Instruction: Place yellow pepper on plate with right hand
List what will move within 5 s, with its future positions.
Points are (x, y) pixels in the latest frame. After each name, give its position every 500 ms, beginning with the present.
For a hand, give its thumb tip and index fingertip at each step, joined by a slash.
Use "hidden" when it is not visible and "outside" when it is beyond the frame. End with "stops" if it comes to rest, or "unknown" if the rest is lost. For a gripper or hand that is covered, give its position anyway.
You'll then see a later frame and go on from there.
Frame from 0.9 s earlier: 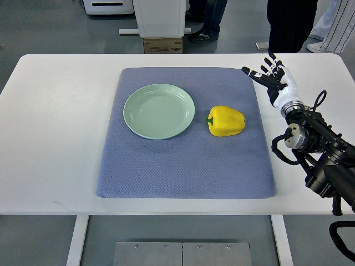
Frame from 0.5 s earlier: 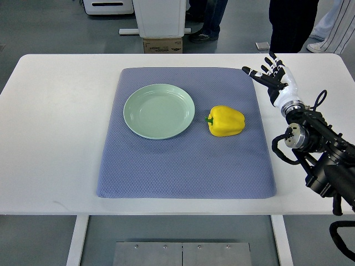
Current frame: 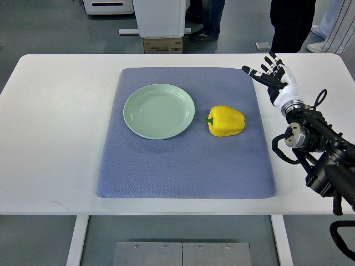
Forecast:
yellow bell pepper: (226, 121) (226, 121) (226, 121) (226, 121) (226, 121) (226, 121) (226, 121) (226, 121) (226, 121) (225, 120) (227, 114)
right robot hand: (243, 68)/(271, 52) (243, 68)/(271, 52) (243, 67)/(271, 52) (242, 66)/(270, 49) (232, 73)/(255, 49) (209, 94)/(219, 51) (207, 117)/(205, 69) (212, 131)/(203, 84) (221, 138)/(211, 93) (222, 134)/(211, 105) (223, 126)/(215, 97)

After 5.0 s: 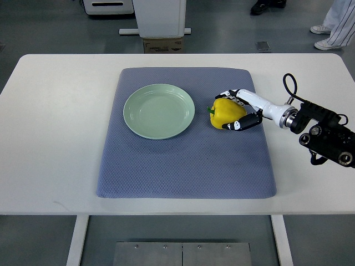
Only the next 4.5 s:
yellow bell pepper: (227, 114) (195, 106) (163, 99) (163, 114) (167, 112) (169, 111) stops
right robot hand: (223, 126)/(215, 98) (190, 119)/(182, 90) (158, 113)/(149, 82) (159, 127)/(149, 98) (162, 129)/(153, 88) (164, 122)/(158, 72) (194, 90)/(206, 46) (233, 72)/(260, 43) (237, 72)/(266, 51) (240, 71)/(270, 56)

